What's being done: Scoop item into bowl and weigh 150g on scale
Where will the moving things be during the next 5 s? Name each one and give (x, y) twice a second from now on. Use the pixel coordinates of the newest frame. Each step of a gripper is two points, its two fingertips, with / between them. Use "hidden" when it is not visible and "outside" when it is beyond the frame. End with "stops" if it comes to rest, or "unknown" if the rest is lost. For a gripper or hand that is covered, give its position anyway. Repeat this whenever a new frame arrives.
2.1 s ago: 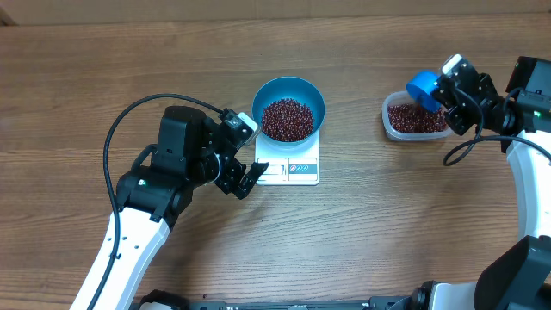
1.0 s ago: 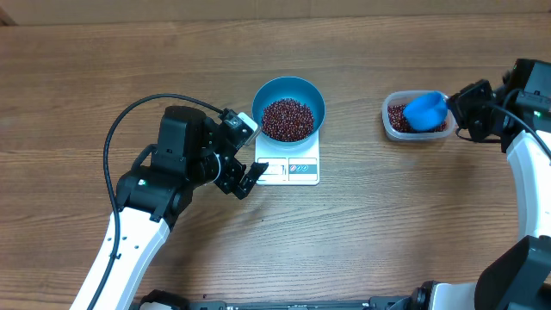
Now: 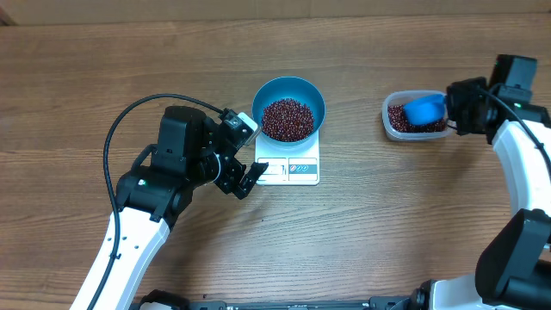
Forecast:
blue plastic scoop: (432, 108) (424, 113) (420, 116) (420, 119) stops
robot's right gripper: (446, 100)/(446, 100) (428, 93)/(433, 115) (423, 92)/(439, 130) (427, 111)/(452, 145) (431, 143)/(462, 175) (430, 154)/(472, 178) (428, 151)/(476, 167) (434, 149)/(485, 162) stops

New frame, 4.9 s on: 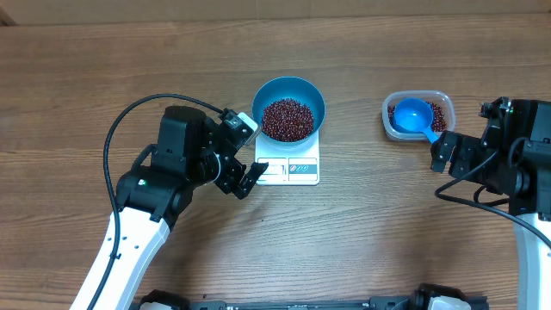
robot's left gripper: (232, 136)/(265, 166) (232, 136)/(265, 166) (232, 136)/(265, 166) (230, 136)/(264, 166) (213, 131)/(251, 162) (161, 131)/(213, 153) (129, 159)/(186, 167) (127, 175)/(176, 172) (132, 186)/(177, 179) stops

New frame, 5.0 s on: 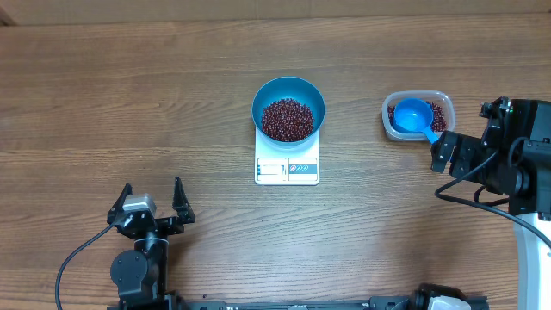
robot's right gripper: (436, 149)/(486, 162) (437, 143)/(487, 155) (438, 79)/(490, 80) (411, 112)/(464, 99) (393, 153)/(438, 143) (389, 169)/(432, 161) (393, 176)/(436, 171) (400, 173)/(445, 170) stops

